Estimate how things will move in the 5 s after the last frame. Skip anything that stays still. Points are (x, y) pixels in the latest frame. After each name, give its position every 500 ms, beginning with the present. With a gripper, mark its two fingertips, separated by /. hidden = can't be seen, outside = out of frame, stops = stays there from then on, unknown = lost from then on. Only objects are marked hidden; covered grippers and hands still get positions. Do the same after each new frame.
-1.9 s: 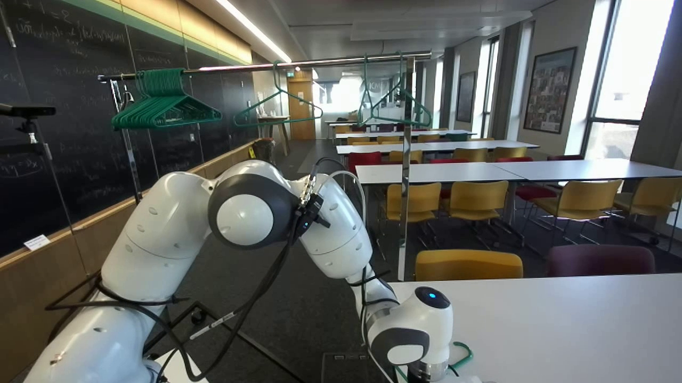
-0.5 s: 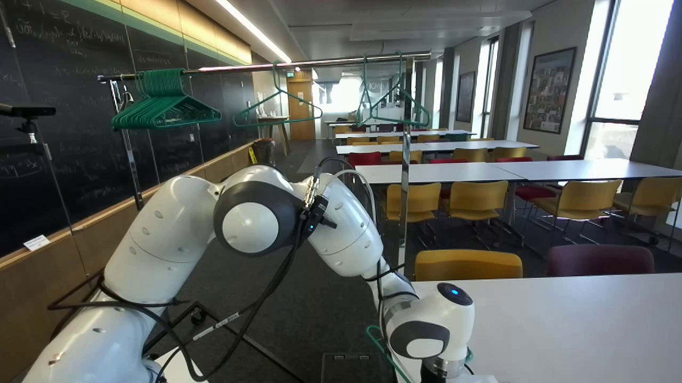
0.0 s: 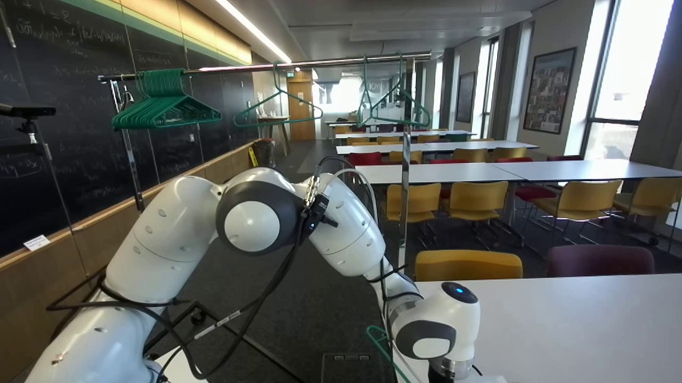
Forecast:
green plastic hanger: (420, 374) (428, 375) (425, 373) (412, 362) (405, 336) (401, 297) (396, 266) (386, 226) (371, 198) (356, 187) (343, 179)
gripper: outside outside outside outside (411, 365)/(408, 367) (403, 327)/(400, 330) (396, 300)/(394, 303) (393, 249)/(391, 252) (368, 227)/(366, 230) (352, 219)/(351, 222) (336, 212)/(335, 214)

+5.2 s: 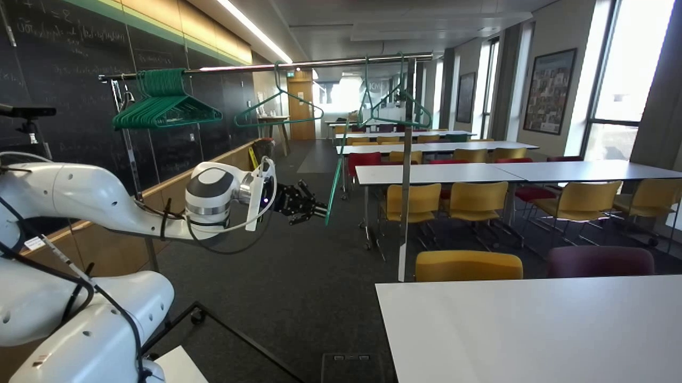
green plastic hanger: (338, 177) (334, 167) (331, 158) (329, 146) (334, 123) (339, 100) (340, 87) (338, 87) (335, 92) stops
gripper: (330, 209)/(330, 212) (321, 197)/(321, 200) (322, 199)/(321, 202) (330, 166)/(329, 169) (338, 109)/(338, 113) (341, 103)/(341, 106) (339, 90)/(339, 93) (336, 93)/(336, 96) (334, 97)/(334, 100) (330, 85)/(330, 88) (334, 92)/(334, 94)

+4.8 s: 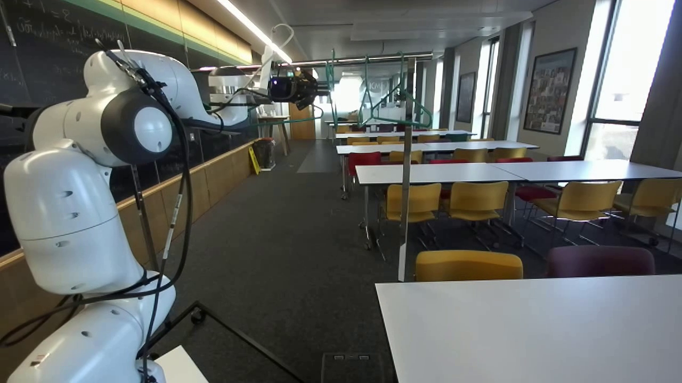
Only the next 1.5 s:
gripper: (331, 87)/(331, 90) (336, 97)/(335, 103) (314, 107)/(307, 127) (304, 144)/(286, 160)

